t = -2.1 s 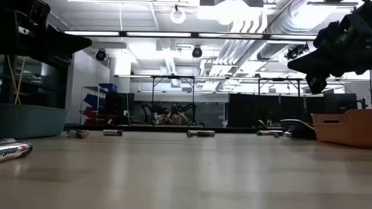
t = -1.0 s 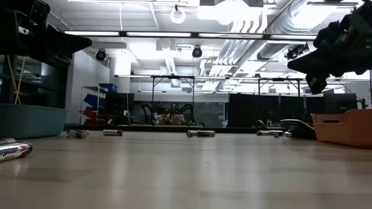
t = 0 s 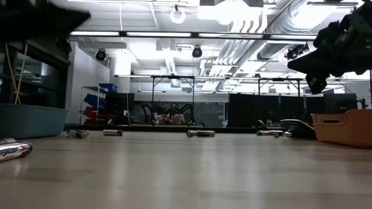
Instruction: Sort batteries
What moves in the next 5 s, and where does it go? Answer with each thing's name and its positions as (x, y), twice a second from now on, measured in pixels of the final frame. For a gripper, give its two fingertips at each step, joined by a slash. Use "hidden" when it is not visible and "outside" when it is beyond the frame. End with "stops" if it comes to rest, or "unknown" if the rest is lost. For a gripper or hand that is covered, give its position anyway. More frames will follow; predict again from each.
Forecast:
silver and black battery: (113, 133) (113, 133) (113, 133) (113, 133) (113, 133) (113, 133) (109, 106) (53, 71) hidden hidden hidden
robot's left gripper: (91, 15)/(91, 14) outside outside (124, 74)/(126, 72) (111, 122)/(112, 122) (107, 137)/(107, 138) (99, 106)/(99, 106) (36, 75)/(39, 75) (107, 85)/(118, 78) (186, 113)/(192, 110) (188, 125)/(187, 126)
robot's right gripper: (288, 68)/(288, 68) (288, 68)/(288, 68) (284, 31)/(284, 31) (259, 18)/(259, 19) (245, 24)/(245, 24) (245, 24)/(245, 24) (245, 25)/(245, 25) (245, 27)/(245, 27) (245, 29)/(245, 29) stops

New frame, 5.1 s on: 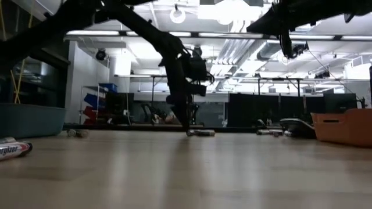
robot's left gripper: (187, 127)/(185, 127) (193, 124)/(191, 125) (198, 106)/(199, 100) (196, 120)/(201, 121) (199, 119)/(205, 118) (188, 128)/(194, 127) (186, 129)/(186, 130) (193, 126)/(190, 128) (191, 125)/(189, 125) (200, 116)/(199, 115) (211, 122)/(216, 121)
robot's right gripper: (246, 31)/(246, 31) (246, 31)/(246, 31) (246, 31)/(246, 31) (246, 32)/(246, 32) (246, 33)/(246, 33) (247, 35)/(247, 35) (247, 35)/(247, 35) (247, 35)/(247, 35) (247, 35)/(247, 35) (247, 37)/(247, 37) (248, 38)/(248, 38)

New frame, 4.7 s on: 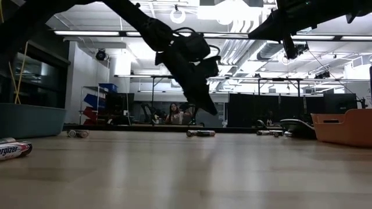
silver and black battery: (196, 133) (196, 133) (196, 133) (189, 132) (189, 133) (180, 113) (115, 93) (33, 95) hidden hidden hidden
copper and black battery: (192, 134) (192, 134) (192, 134) (177, 134) (181, 137) (193, 139) (207, 142) (222, 146) (235, 149) (242, 151) hidden
copper and black battery: (206, 134) (206, 134) (206, 134) (216, 134) (229, 135) (243, 136) (256, 137) (269, 138) (278, 138) (284, 138) (286, 138)
dark battery: (203, 133) (203, 133) (203, 133) (207, 133) (212, 134) (216, 134) (219, 134) stops
dark battery: (201, 132) (201, 132) (201, 132) (204, 133) (205, 133) (216, 133) (221, 134) stops
robot's left gripper: (215, 113)/(215, 113) (203, 123)/(213, 122) (189, 124)/(202, 124) (184, 131)/(196, 132) (185, 133)/(192, 135) (186, 118)/(187, 118) (102, 85)/(103, 85) (18, 92)/(22, 91) (33, 93)/(44, 89) (41, 91)/(50, 85) (43, 90)/(50, 84)
robot's right gripper: (248, 37)/(248, 37) (248, 39)/(248, 39) (249, 42)/(249, 42) (250, 43)/(250, 43) (250, 43)/(250, 43) (249, 42)/(249, 42) (249, 41)/(249, 41) (248, 40)/(248, 40) (263, 6)/(259, 24) (286, 107)/(267, 113) (254, 167)/(241, 161)

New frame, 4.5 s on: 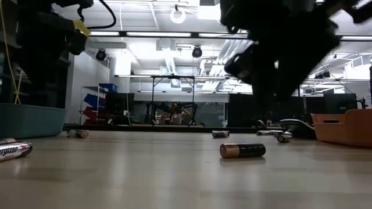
robot's left gripper: (41, 91)/(50, 85) (43, 90)/(50, 84) (78, 76)/(88, 61) (114, 64)/(124, 46) (122, 62)/(133, 45) (123, 62)/(132, 46) (123, 63)/(132, 47) (123, 63)/(132, 47) (125, 61)/(134, 45) (125, 61)/(134, 45) (154, 56)/(154, 40)
robot's right gripper: (286, 107)/(267, 113) (254, 167)/(241, 161) (273, 108)/(271, 108) (363, 104)/(364, 104) outside outside outside outside (364, 79)/(367, 79) (355, 109)/(365, 110) (311, 34)/(317, 45)

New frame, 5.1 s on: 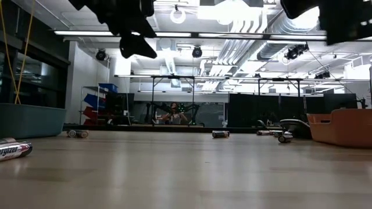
silver and black battery: hidden hidden hidden (105, 61) (86, 71) (64, 83) hidden hidden hidden hidden hidden
silver and black battery: (71, 134) (71, 134) (71, 134) (71, 134) (71, 134) (71, 134) (67, 134) (63, 134) (64, 134) (70, 134) (70, 134)
copper and black battery: (82, 134) (82, 134) (82, 134) (82, 134) (82, 134) (82, 134) (74, 134) (77, 134) (78, 134) stops
robot's left gripper: (155, 56)/(154, 39) (157, 21)/outside outside outside outside outside outside outside (88, 41)/(92, 29) (43, 90)/(43, 90) (39, 112)/(39, 112)
robot's right gripper: (334, 35)/(339, 48) outside outside (119, 67)/(122, 70) (61, 59)/(63, 62) (60, 76)/(61, 81) (36, 74)/(42, 94) (86, 50)/(93, 62) (205, 56)/(207, 60) (258, 68)/(259, 68) (257, 52)/(257, 52)

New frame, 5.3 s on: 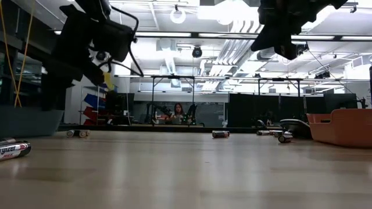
teal plastic bin: (26, 122) (26, 121) (26, 121) (30, 122) (35, 121) (36, 121) (37, 121) (36, 121) (30, 121) stops
robot's left gripper: (43, 109)/(43, 109) (37, 83)/(37, 83) (12, 107)/(12, 107) (32, 119)/(32, 119) (53, 116)/(53, 116) (85, 91)/(85, 91) (112, 97)/(112, 97) (79, 111)/(79, 111) (59, 99)/(59, 99) (86, 110)/(87, 111) (86, 127)/(81, 129)

